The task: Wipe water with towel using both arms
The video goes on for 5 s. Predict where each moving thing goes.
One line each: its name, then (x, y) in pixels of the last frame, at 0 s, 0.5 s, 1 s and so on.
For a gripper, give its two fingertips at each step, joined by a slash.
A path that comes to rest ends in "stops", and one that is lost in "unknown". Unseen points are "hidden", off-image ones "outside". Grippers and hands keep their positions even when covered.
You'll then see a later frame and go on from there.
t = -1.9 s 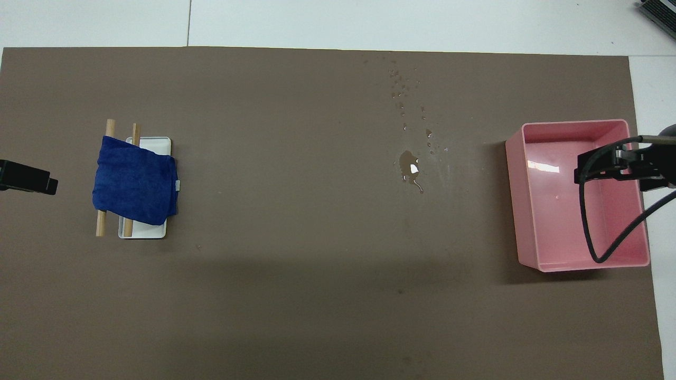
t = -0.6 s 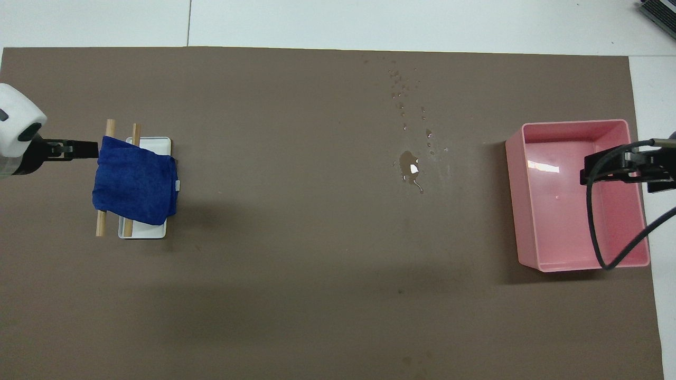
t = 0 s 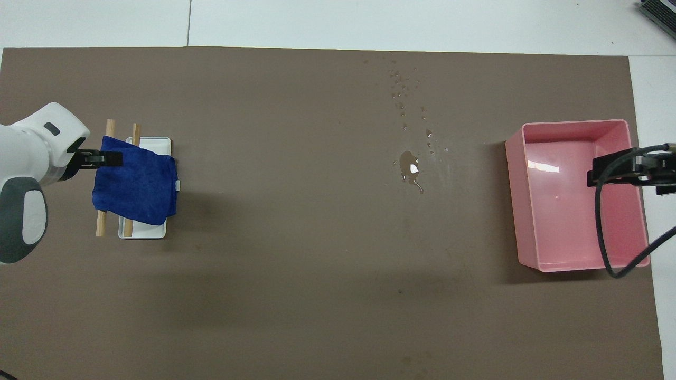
blue towel: (135, 180) (135, 180) (135, 180) (134, 179) (129, 174) (118, 154) (143, 151) (264, 150) (316, 160) (356, 180) (359, 183)
robot's left gripper: (118, 161)/(72, 161) (114, 161)/(77, 161) (106, 160)/(97, 160) (101, 159)/(98, 159) (93, 153)/(91, 155) (70, 128)/(69, 132) (113, 103)/(114, 108) (221, 116)/(222, 120) (290, 130)/(291, 134) (345, 153)/(346, 157) (354, 157)/(355, 162)
robot's right gripper: (657, 187)/(591, 180) (656, 187)/(591, 180) (656, 187)/(591, 180) (656, 187)/(591, 180) (656, 187)/(591, 180) (654, 188)/(588, 181) (597, 192)/(538, 171) (505, 195)/(467, 147) (427, 190)/(405, 133) (376, 190)/(365, 132) (369, 187)/(363, 145)

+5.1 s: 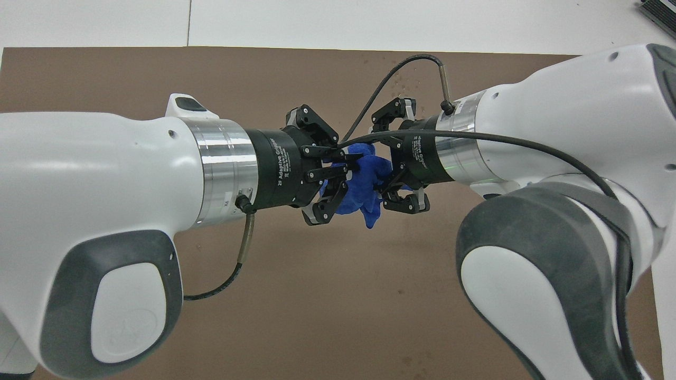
blue towel: (359, 183) (356, 179) (355, 177) (375, 164) (400, 103) (401, 100) (402, 97) (402, 119) (400, 159) (408, 192) (420, 228)
robot's left gripper: (354, 157)/(355, 161) (353, 154)/(355, 162) (316, 118)/(325, 175) (244, 88)/(237, 153) (160, 124)/(117, 158) (94, 164)/(36, 169) (86, 172)/(26, 174) (75, 187)/(14, 186) (82, 192)/(22, 190) stops
robot's right gripper: (368, 184)/(363, 148) (364, 172)/(363, 161) (372, 169)/(370, 160) (402, 136)/(399, 127) (410, 90)/(407, 83) (406, 63)/(402, 57) (410, 92)/(406, 88) (401, 133)/(397, 129) (399, 177)/(394, 173) (410, 212)/(406, 207) (426, 247)/(421, 243)

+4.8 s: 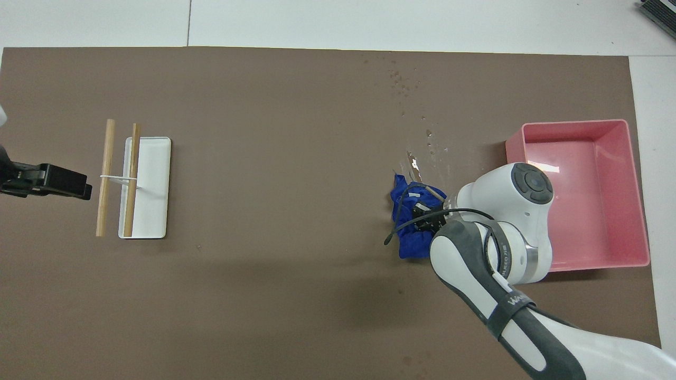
blue towel: (417, 215) (425, 244) (449, 231) (558, 203) (570, 202) (576, 205) (556, 226) stops
robot's right gripper: (419, 233)/(415, 229) (432, 254)/(426, 249) (464, 225)/(457, 220) (564, 202)/(556, 198) (603, 197)/(595, 195) (576, 220)/(569, 220) (620, 204)/(580, 200) (670, 152)/(611, 144) (633, 162)/(572, 155) (626, 177)/(565, 171) (630, 181)/(568, 175)

